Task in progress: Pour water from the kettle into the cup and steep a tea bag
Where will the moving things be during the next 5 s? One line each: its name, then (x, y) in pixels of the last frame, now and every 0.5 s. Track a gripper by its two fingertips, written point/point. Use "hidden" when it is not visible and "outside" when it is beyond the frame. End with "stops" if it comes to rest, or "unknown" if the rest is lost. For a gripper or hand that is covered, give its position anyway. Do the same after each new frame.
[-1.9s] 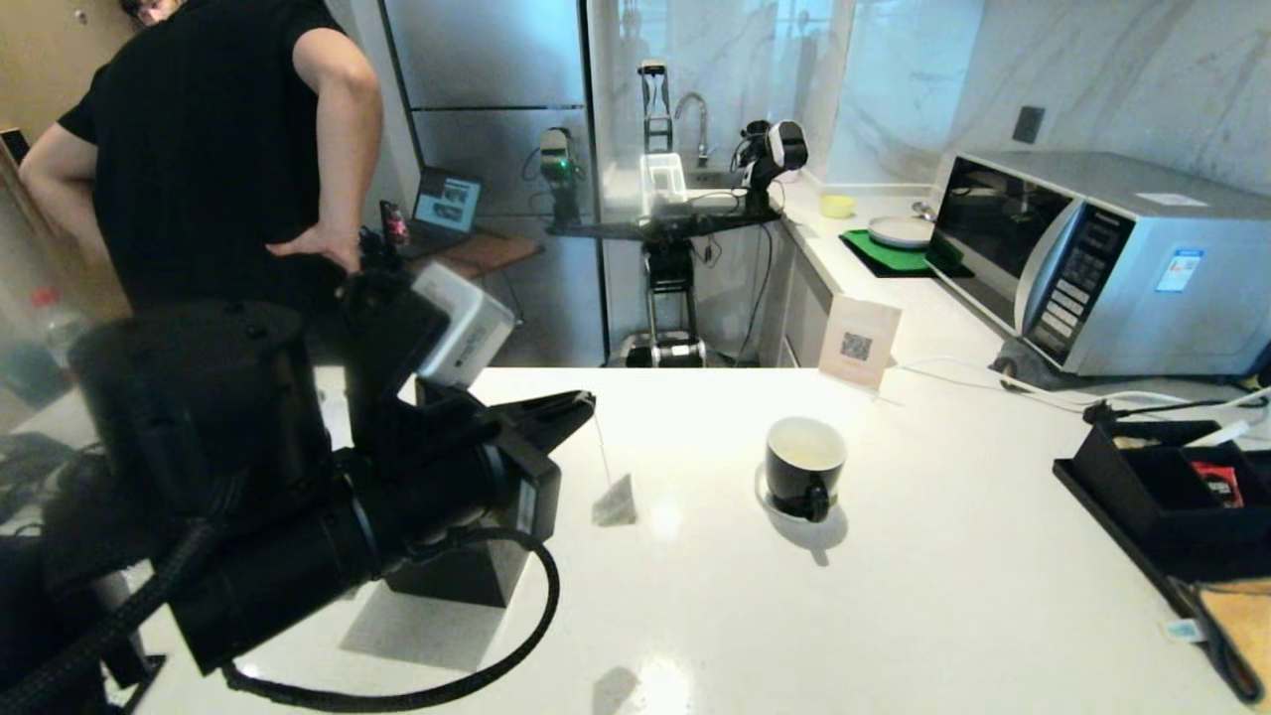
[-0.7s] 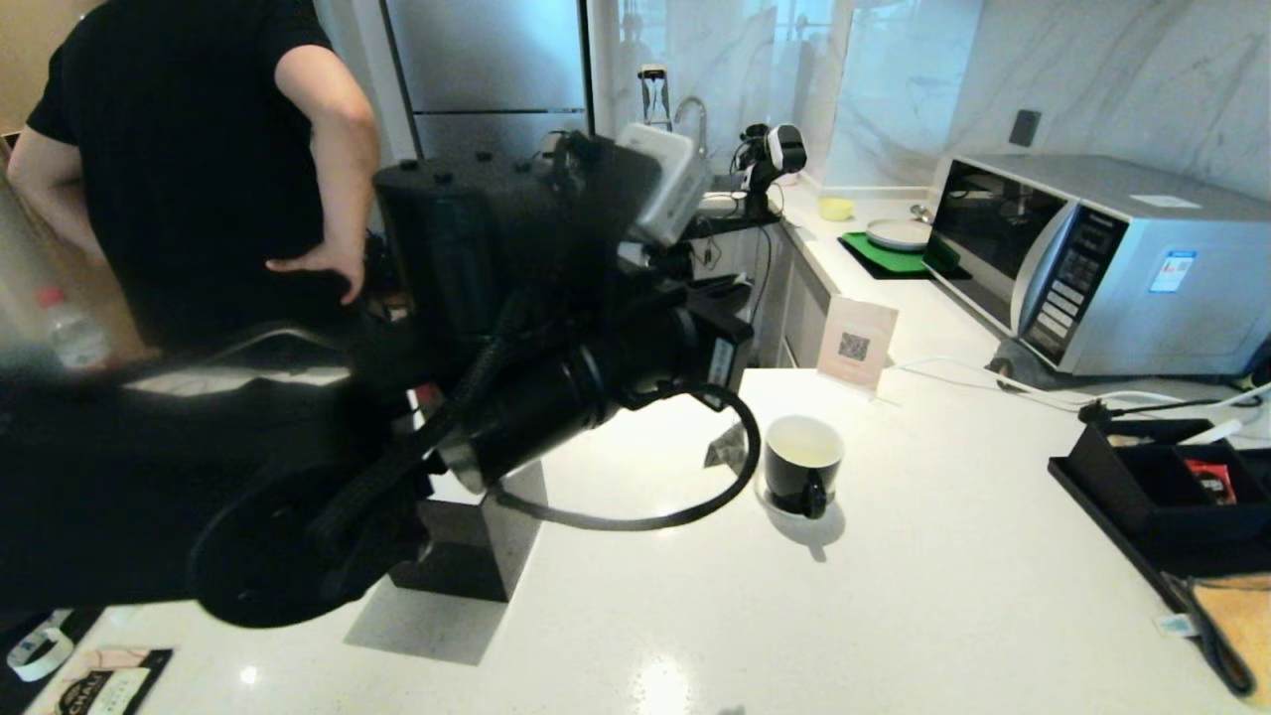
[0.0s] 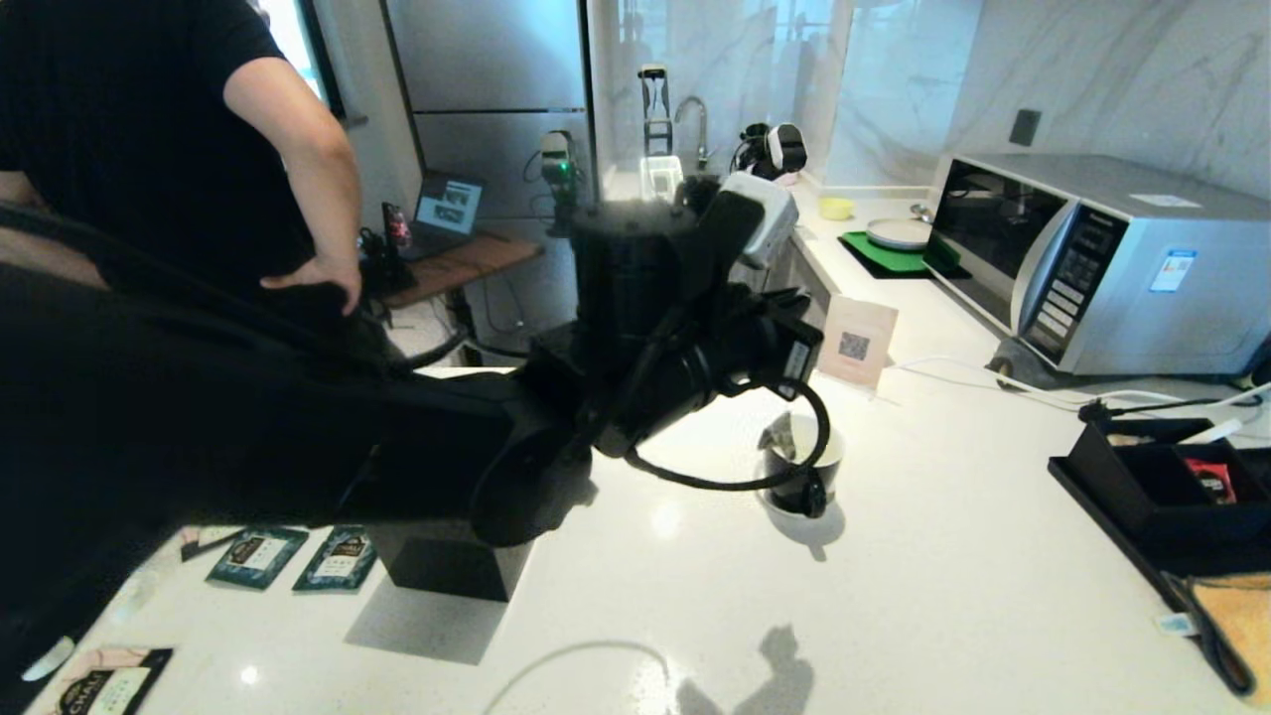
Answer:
pyramid tea bag: (778, 437) (805, 460) (808, 477) (820, 480) (829, 480) (821, 464) (812, 447) (810, 455) (808, 461) (810, 454) (813, 433)
robot's left gripper: (808, 288)/(811, 289) (815, 330)/(818, 331) (829, 375)/(831, 376) (829, 399)/(831, 400) (843, 358)/(846, 359) (857, 299)/(860, 300) (841, 329)/(844, 330) (832, 351)/(834, 352) (825, 370)/(827, 371) (826, 360)/(829, 361) (834, 317)/(837, 318)

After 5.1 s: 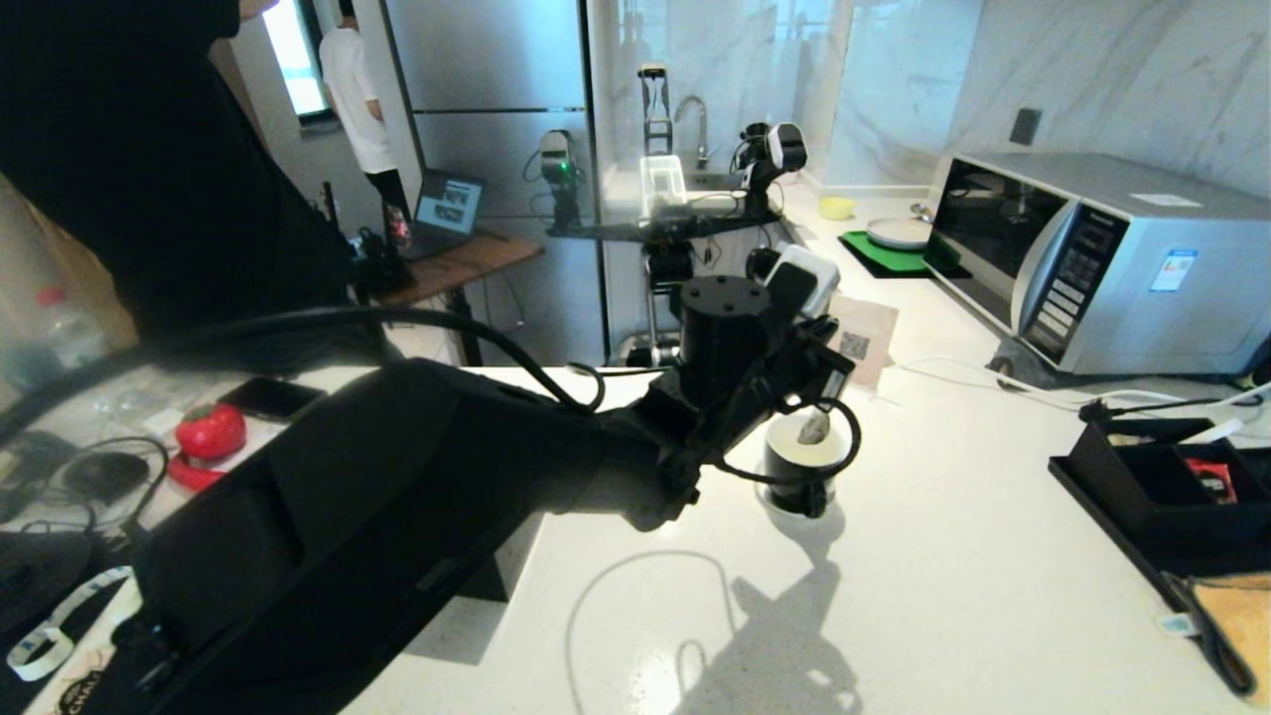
pyramid tea bag: (814, 427) (811, 446) (808, 455) (804, 454) (795, 423) (805, 434) (781, 478) (786, 489) (790, 447) (822, 408) (828, 434)
robot's left gripper: (834, 313)/(836, 314) (828, 336)/(830, 337) (815, 379)/(817, 380) (816, 367)/(818, 368) (816, 308)/(818, 309) (815, 320)/(817, 321) (809, 368)/(811, 369) (809, 387)/(812, 388) (825, 331)/(827, 332) (832, 300)/(834, 301) (830, 334)/(832, 335)

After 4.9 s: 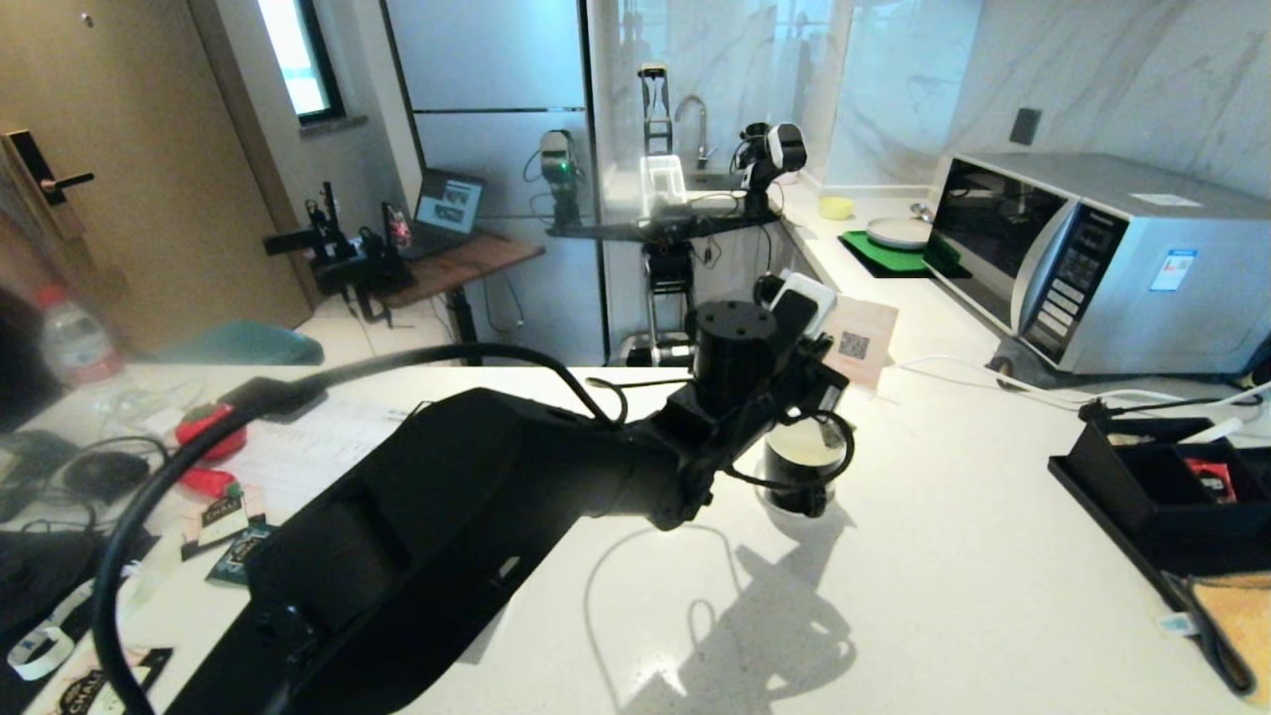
pyramid tea bag: (830, 431) (812, 453) (807, 457) (788, 409) (774, 334) (727, 275) (657, 295) (484, 317) (449, 365) (428, 397) (409, 426)
robot's left gripper: (830, 330)/(832, 331) (826, 359)/(828, 361) (821, 367)/(823, 368) (805, 308)/(806, 309) (780, 209)/(782, 210) (730, 122)/(733, 122) (637, 128)/(640, 128) (478, 162)/(482, 163) (412, 217)/(415, 218) (356, 289)/(359, 290) (321, 314)/(324, 315)

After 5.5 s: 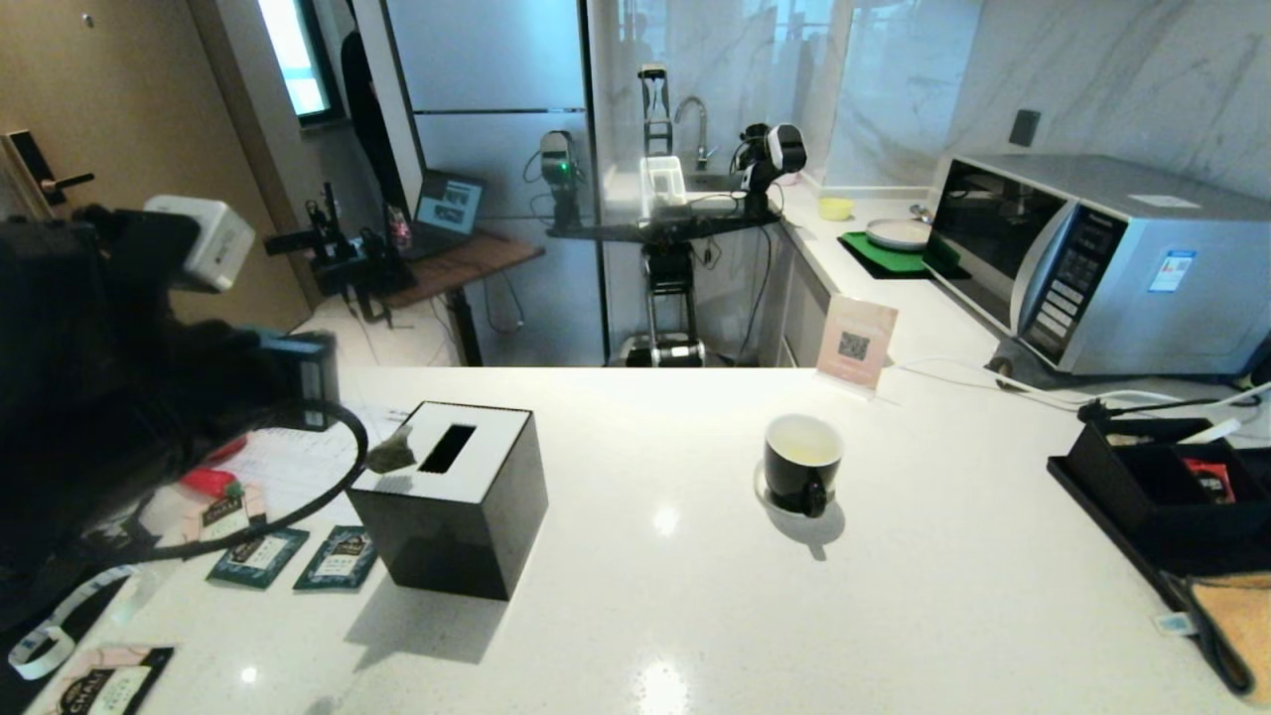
pyramid tea bag: (391, 453) (401, 445) (410, 438) (420, 432) (429, 445) (429, 447) stops
robot's left gripper: (330, 333)/(333, 333) (358, 355)/(361, 355) (376, 325)/(378, 325) (382, 322)/(385, 322) (386, 338)/(389, 338) (395, 341)/(398, 341) (414, 355)/(417, 355) (421, 369)/(423, 369) stops

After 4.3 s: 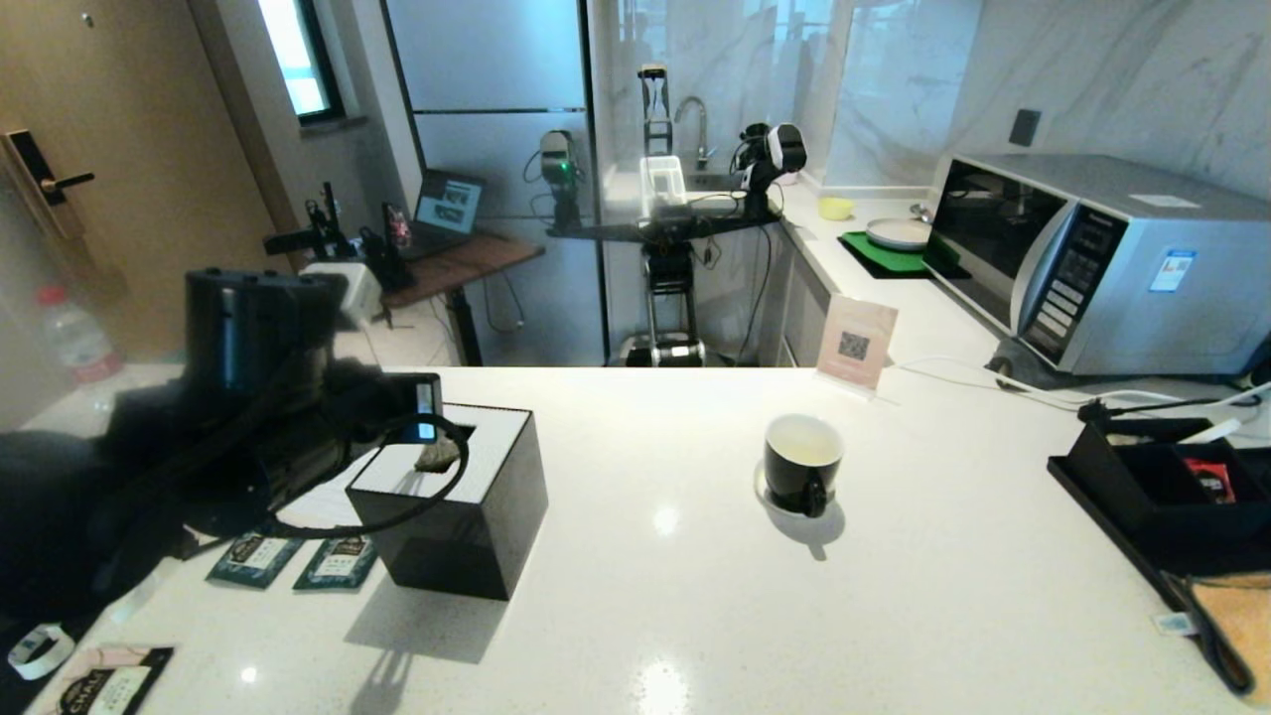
robot's left gripper: (419, 376)/(422, 376) (419, 374)/(421, 374) (390, 374)/(448, 372) (371, 351)/(461, 345) (363, 347)/(465, 340) (344, 323)/(456, 318) (340, 326)/(453, 323) (375, 340)/(417, 340) (396, 383)/(399, 383) (395, 436)/(398, 436) (397, 436)/(400, 436)

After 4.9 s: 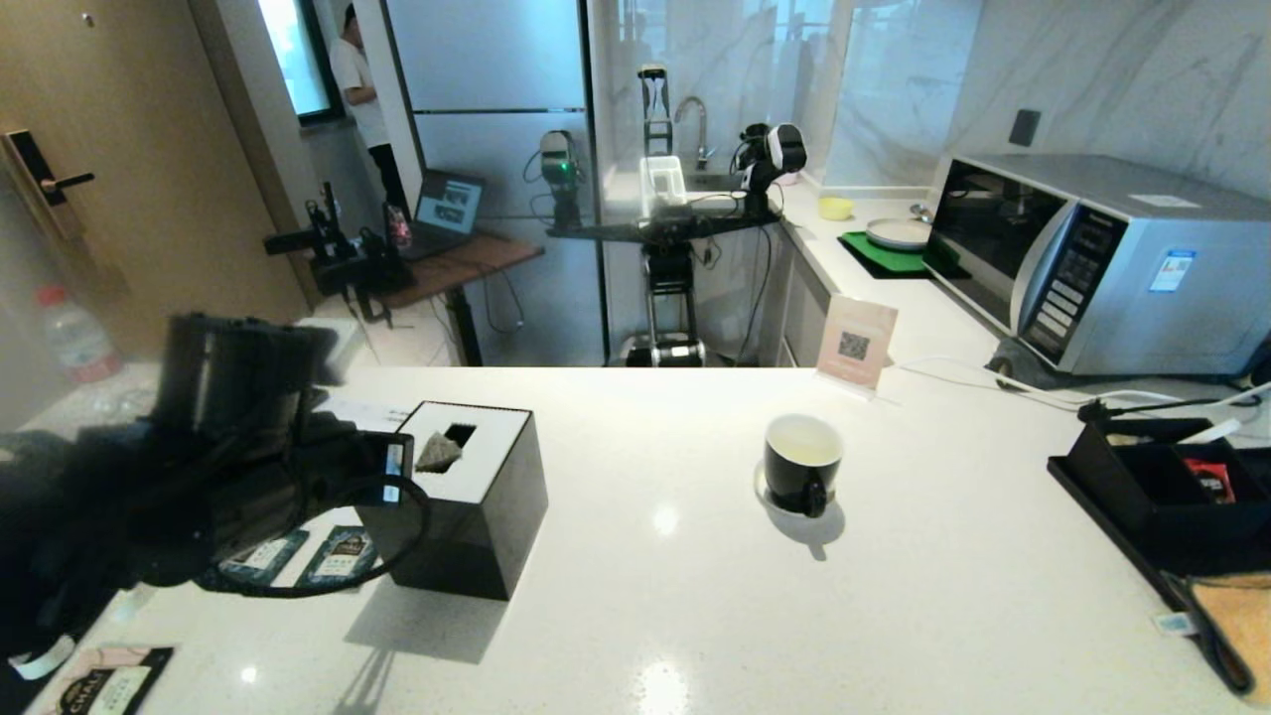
robot's left gripper: (395, 437)/(398, 438) (411, 420)/(414, 420) (430, 412)/(432, 412) (448, 432)/(451, 432) (453, 443)/(455, 443) (457, 415)/(459, 415) (441, 418)/(444, 418) (419, 454)/(422, 454) (429, 447)/(431, 447) (441, 442)/(443, 442) (440, 456)/(442, 456)

